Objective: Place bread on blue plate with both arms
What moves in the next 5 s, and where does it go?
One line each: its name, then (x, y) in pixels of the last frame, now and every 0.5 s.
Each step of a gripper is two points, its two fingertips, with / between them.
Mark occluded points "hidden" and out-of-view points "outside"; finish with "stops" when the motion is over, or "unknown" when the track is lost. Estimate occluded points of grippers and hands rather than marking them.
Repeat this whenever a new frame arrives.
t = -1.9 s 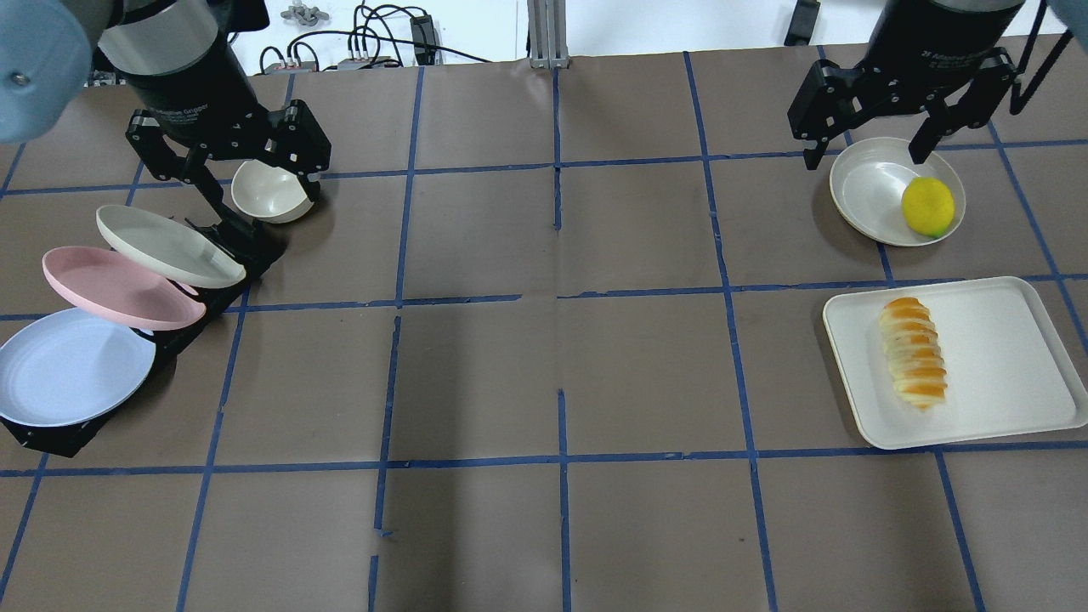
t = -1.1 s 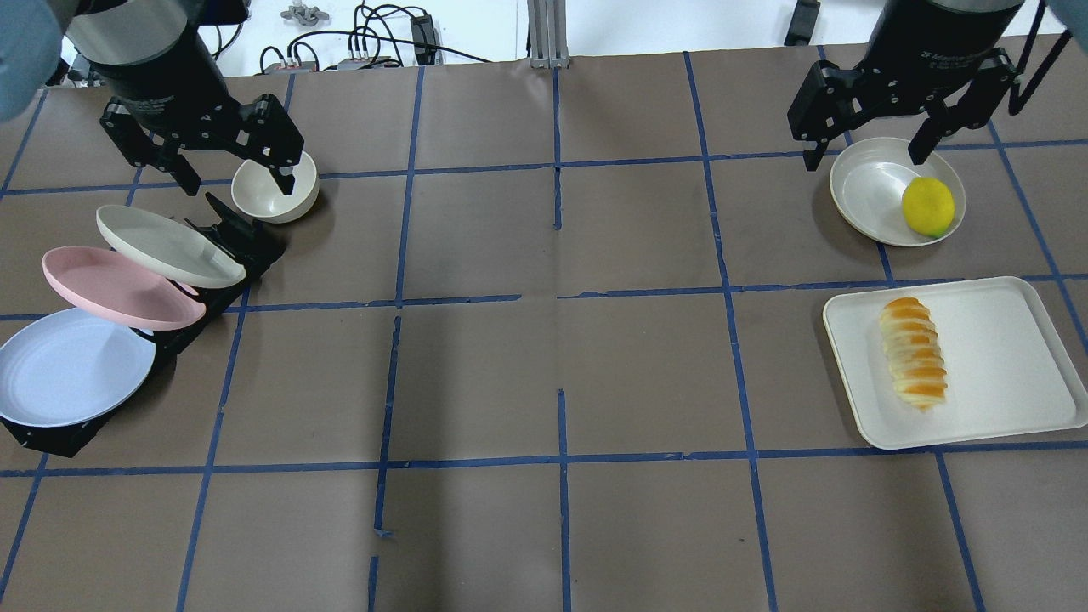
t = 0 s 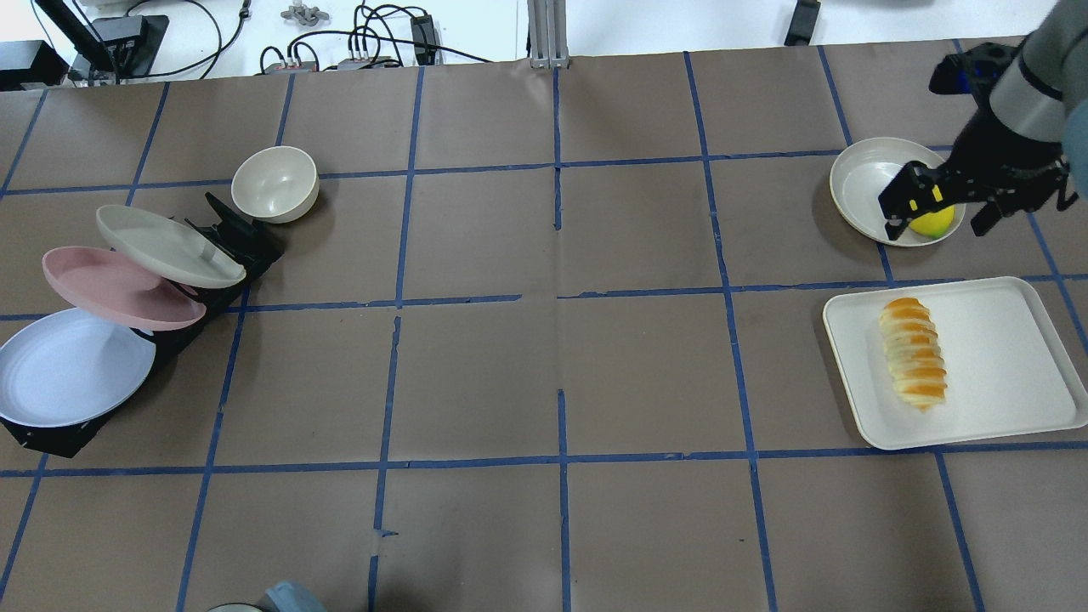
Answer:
blue plate: (73, 367) (73, 367) (73, 367) (73, 367) (73, 367) (66, 367) (41, 362) (81, 343) (121, 324) (228, 304) (422, 284)
golden bread loaf: (913, 352) (913, 352) (913, 352) (913, 352) (913, 352) (913, 352) (915, 352) (941, 332) (967, 312) (961, 269) (912, 195)
robot's left gripper: outside outside outside (10, 327)/(37, 331) (29, 339)/(52, 341) (33, 341)/(37, 341) outside outside outside (193, 272)/(200, 270) (372, 274)/(377, 272)
robot's right gripper: (891, 233)/(972, 230) (904, 315)/(979, 317) (902, 330)/(973, 333) (892, 332)/(960, 335) (885, 338)/(948, 341) (886, 347)/(937, 348) (905, 347)/(919, 347) (925, 336)/(935, 336) (966, 314)/(976, 313) (970, 263)/(979, 262) (926, 179)/(936, 179)

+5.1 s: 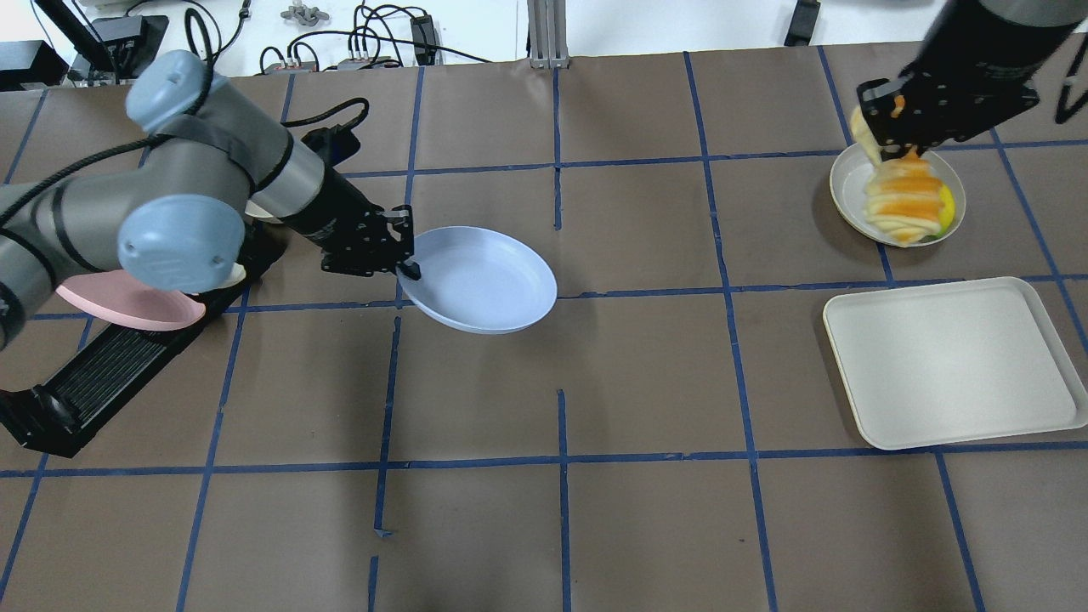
blue plate: (478, 279) (553, 271) (548, 294) (546, 303) stops
golden bread loaf: (898, 173) (733, 214) (680, 247) (635, 267) (569, 293) (541, 303) (528, 305) stops
robot's left gripper: (410, 276)/(415, 274) (494, 277)/(499, 274) (456, 275)/(493, 257) (354, 245)/(415, 230) (262, 194)/(339, 185) (224, 191)/(311, 179) (235, 209)/(320, 193) (229, 203)/(316, 186) (243, 232)/(329, 214) (249, 246)/(335, 226) (245, 225)/(331, 206)
robot's right gripper: (888, 165)/(898, 165) (723, 202)/(732, 201) (678, 232)/(686, 231) (622, 248)/(630, 247) (554, 276)/(561, 275) (546, 283)/(553, 281) (528, 285)/(569, 279) (543, 245)/(608, 234) (697, 178)/(777, 168) (784, 163)/(881, 154) (773, 201)/(871, 195)

